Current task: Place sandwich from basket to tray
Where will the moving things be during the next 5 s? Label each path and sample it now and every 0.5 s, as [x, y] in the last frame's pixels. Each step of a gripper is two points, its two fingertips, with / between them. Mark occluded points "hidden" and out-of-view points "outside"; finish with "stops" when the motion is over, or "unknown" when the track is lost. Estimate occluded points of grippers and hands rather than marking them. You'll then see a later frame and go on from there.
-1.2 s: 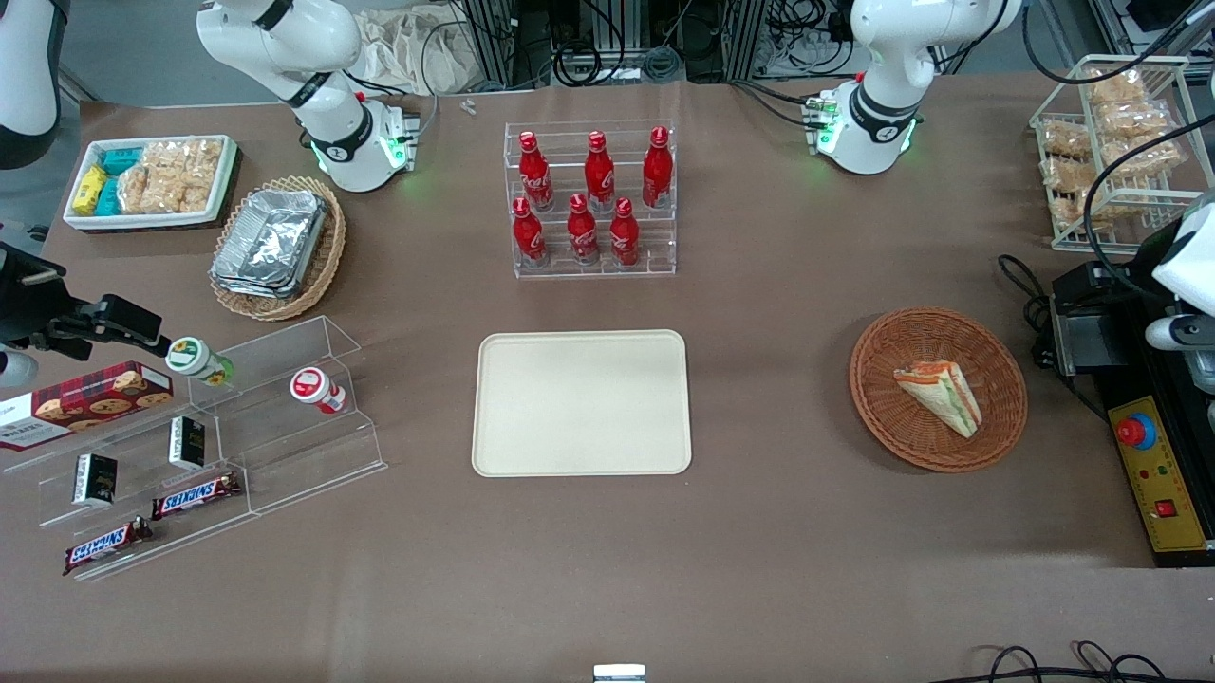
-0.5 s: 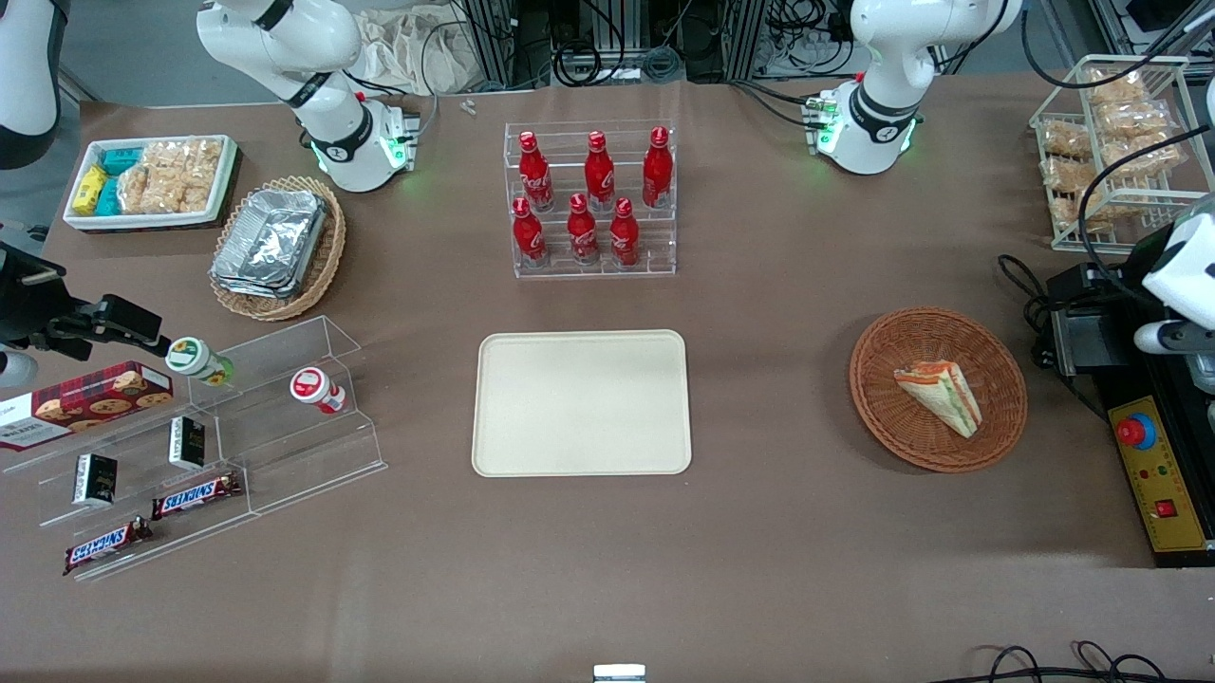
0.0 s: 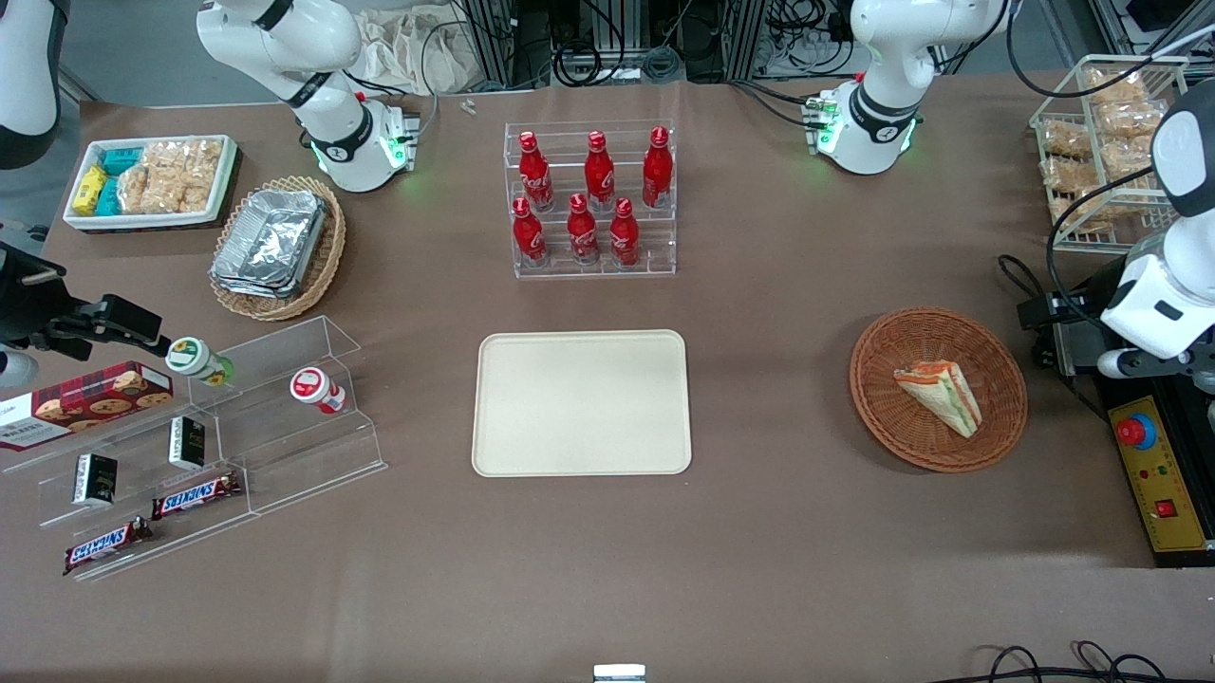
triangular wrapped sandwich: [942, 395] [942, 395] [942, 395] [942, 395] [947, 389] [955, 367] [946, 341] [861, 339] [733, 373] [673, 398] [654, 404]
gripper: [1022, 325]/[1093, 318] [984, 352]/[1040, 328] [953, 400]/[984, 360] [938, 406]/[964, 366] [938, 398]/[949, 381] [991, 355]/[1001, 340] [989, 325]/[999, 317] [848, 305]/[859, 304] [721, 350]/[731, 350] [660, 379]/[669, 379] [649, 389]/[659, 389]

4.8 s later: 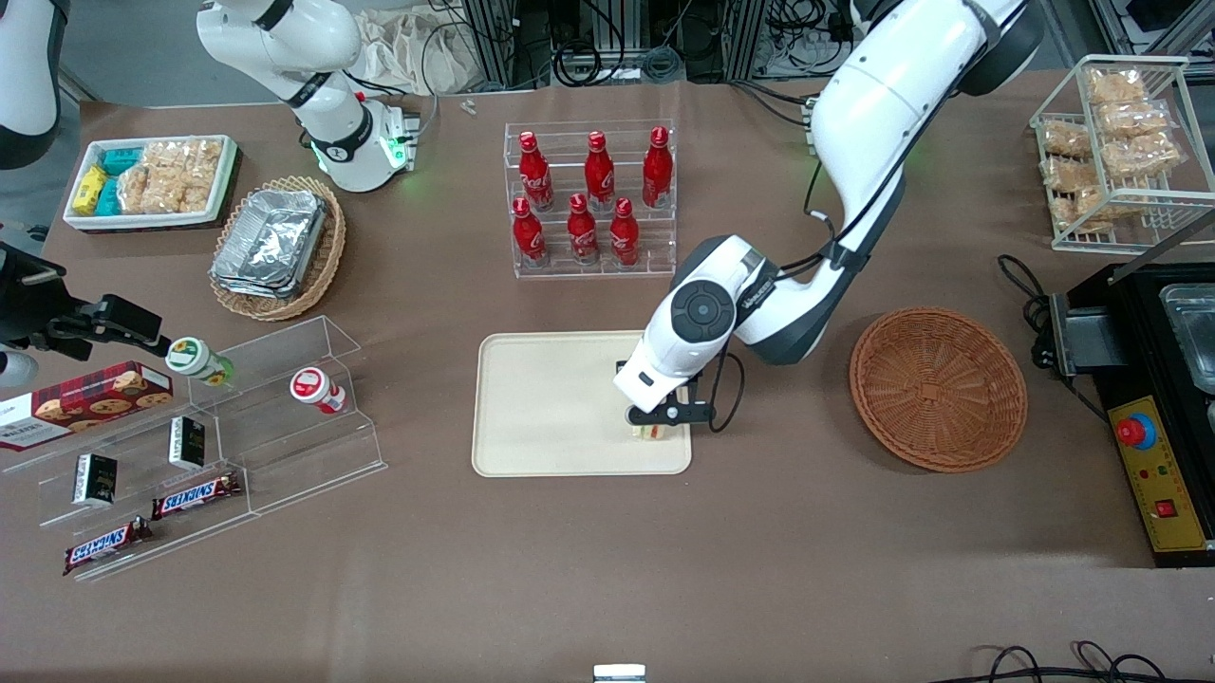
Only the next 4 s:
gripper: [645, 384]/[653, 383] [649, 394]/[667, 393] [659, 378]/[713, 377] [782, 348]/[851, 349] [943, 307]/[1024, 313] [1023, 298]/[1106, 292] [1020, 298]/[1103, 292] [1032, 299]/[1114, 291] [1052, 299]/[1132, 290]

